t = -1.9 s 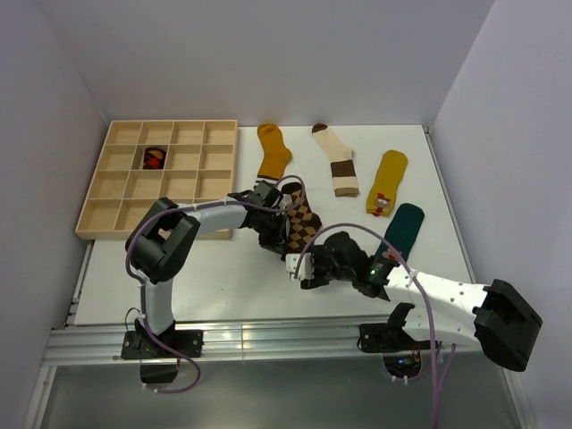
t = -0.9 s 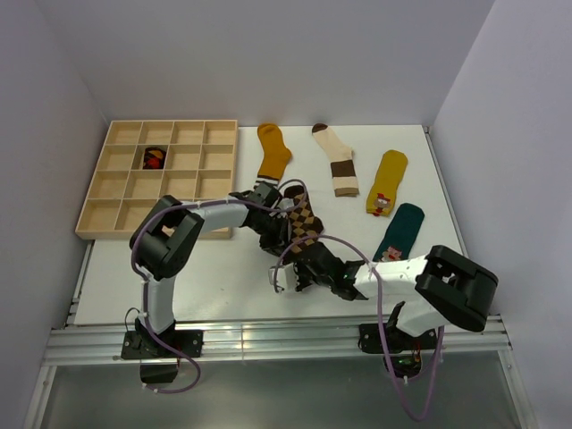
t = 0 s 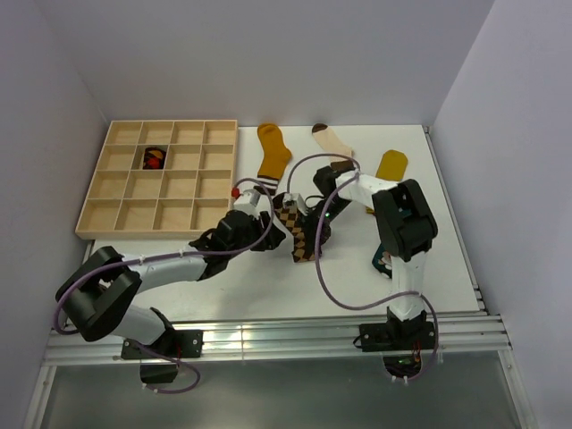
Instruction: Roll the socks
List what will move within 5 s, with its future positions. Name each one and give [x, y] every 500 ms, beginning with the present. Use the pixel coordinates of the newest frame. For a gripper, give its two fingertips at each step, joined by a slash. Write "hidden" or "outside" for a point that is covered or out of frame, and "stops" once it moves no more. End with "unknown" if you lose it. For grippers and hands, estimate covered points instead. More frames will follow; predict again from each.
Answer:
brown argyle sock: [304, 228] [311, 229] [316, 230] [315, 229] [311, 227] [309, 226] [308, 227] [307, 228] [307, 228] [307, 233] [305, 243]
robot's left gripper: [273, 234]/[284, 234] [288, 241]/[299, 247] [299, 217]/[311, 223] [294, 216]/[305, 218] [287, 214]/[297, 215] [283, 220]/[296, 223] [301, 232]/[317, 246] [310, 249]/[323, 264] [316, 255]/[320, 258] [319, 256]/[319, 256] [309, 264]/[309, 264]
robot's right gripper: [307, 253]/[307, 251] [315, 253]/[316, 253] [318, 253]/[318, 252] [318, 253]/[319, 253] [317, 248]/[319, 248] [317, 245]/[318, 245] [318, 252]/[320, 252] [319, 256]/[321, 256] [320, 256]/[322, 256] [319, 246]/[328, 243] [338, 223]/[348, 217]

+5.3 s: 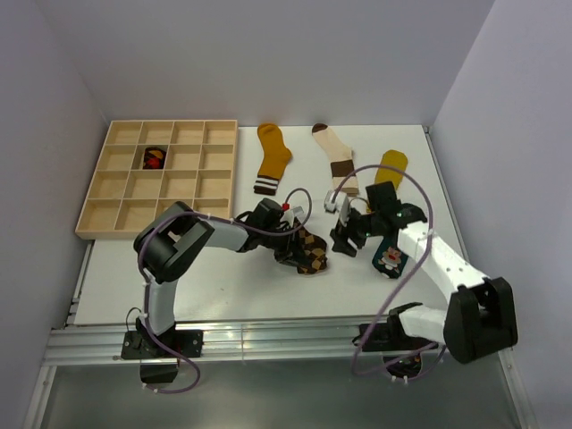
robot's left gripper: [310, 268]/[310, 268] [309, 268]/[309, 268] [308, 268]/[308, 268] [303, 265]/[310, 261] [280, 245]/[289, 241] [290, 242]/[302, 246] [307, 245]/[317, 255] [312, 252]/[319, 259] [317, 256]/[317, 256] [310, 255]/[310, 255] [310, 258]/[310, 258]
robot's right gripper: [332, 249]/[339, 231] [322, 276]/[321, 253] [317, 274]/[314, 258] [316, 267]/[315, 263] [324, 269]/[323, 266] [324, 261]/[324, 260] [324, 263]/[325, 262] [324, 263]/[325, 262] [322, 262]/[326, 259] [329, 240]/[335, 231] [330, 261]/[333, 241]

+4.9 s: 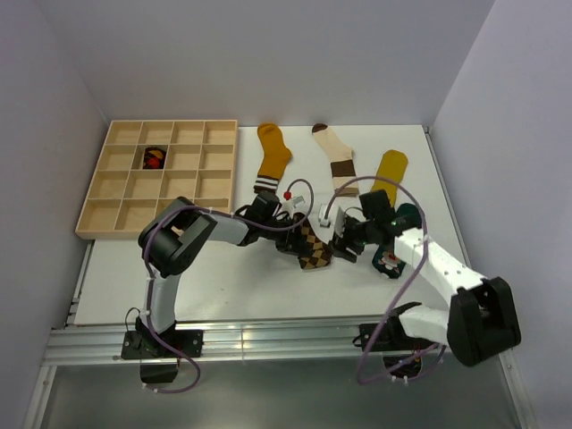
brown argyle sock: [312, 248] [310, 249] [310, 250] [317, 254] [319, 253] [321, 254] [322, 255] [321, 255] [319, 253] [316, 250] [314, 250]
robot's left gripper: [310, 257]/[310, 257] [308, 267]/[308, 267] [306, 270]/[307, 270] [301, 251]/[308, 251] [277, 240]/[285, 240] [309, 242]/[319, 251] [315, 254]/[323, 263] [324, 260]/[324, 260] [318, 255]/[318, 255] [313, 253]/[313, 253] [314, 260]/[314, 260]
robot's right gripper: [333, 255]/[337, 236] [321, 276]/[318, 254] [315, 277]/[313, 269] [323, 270]/[322, 264] [327, 268]/[326, 265] [326, 267]/[326, 265] [326, 267]/[327, 265] [327, 266]/[330, 262] [333, 230]/[341, 223] [341, 247]/[347, 230] [328, 275]/[327, 251]

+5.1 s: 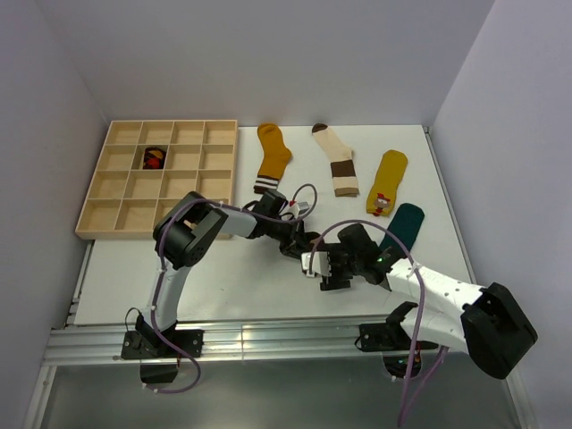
robot's left gripper: [314, 261]/[314, 261] [312, 261]/[312, 261] [296, 243]/[303, 241] [280, 244]/[290, 246] [309, 245]/[319, 254] [316, 258]/[320, 261] [320, 258]/[320, 258] [316, 255]/[316, 255] [312, 254]/[312, 254] [310, 254]/[310, 254] [303, 253]/[308, 250]
robot's right gripper: [327, 279]/[325, 255] [320, 265]/[320, 260] [326, 266]/[325, 260] [324, 261]/[323, 258] [324, 266]/[324, 263] [326, 265]/[326, 262] [326, 249]/[329, 241] [344, 254]/[350, 232] [326, 268]/[327, 243] [322, 269]/[319, 247] [318, 256]/[317, 249]

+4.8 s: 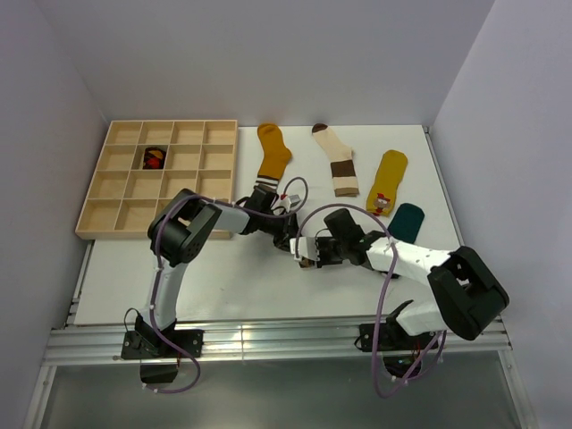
brown argyle sock: [310, 255] [308, 252] [309, 249] hidden hidden hidden [327, 256] hidden hidden hidden [331, 248]
robot's left gripper: [308, 254]/[309, 253] [284, 245]/[292, 242] [278, 241]/[292, 248] [300, 242]/[315, 257] [301, 243]/[313, 259] [307, 243]/[319, 258] [301, 254]/[314, 269] [310, 248]/[321, 266] [312, 251]/[322, 269] [320, 258]/[322, 262] [320, 256]/[323, 261]
robot's right gripper: [318, 257]/[318, 251] [318, 255]/[317, 248] [317, 254]/[316, 248] [317, 254]/[316, 249] [321, 256]/[320, 251] [327, 257]/[327, 253] [327, 264]/[327, 260] [327, 266]/[327, 263] [327, 265]/[327, 262] [331, 264]/[332, 261] [331, 261]/[333, 254]

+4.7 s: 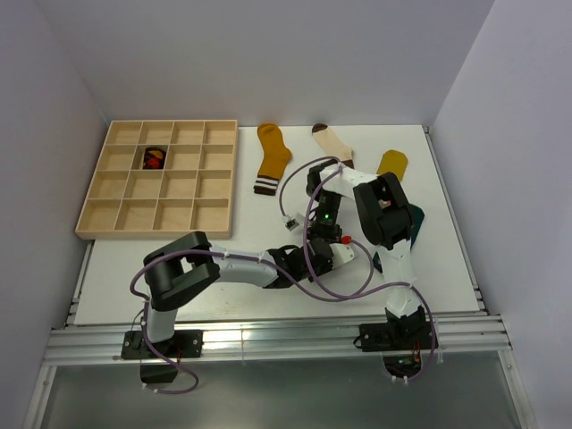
brown argyle sock: hidden [331, 248] [310, 230] [252, 185] [192, 145] [183, 143] hidden hidden hidden [186, 160] hidden
robot's left gripper: [320, 258]/[322, 263] [319, 251]/[323, 256] [300, 233]/[305, 236] [210, 131]/[218, 130] [177, 141]/[183, 141] [180, 161]/[186, 161] [180, 164]/[186, 162] [175, 167]/[195, 160] [169, 149]/[191, 141] [199, 134]/[223, 127] [208, 153]/[232, 147]
robot's right gripper: [332, 264]/[332, 260] [328, 240]/[330, 233] [347, 207]/[353, 198] [349, 197]/[359, 189] [351, 194]/[361, 185] [350, 195]/[360, 188] [351, 200]/[361, 192] [352, 201]/[362, 194] [356, 199]/[368, 192] [395, 244]/[408, 237] [394, 248]/[407, 238]

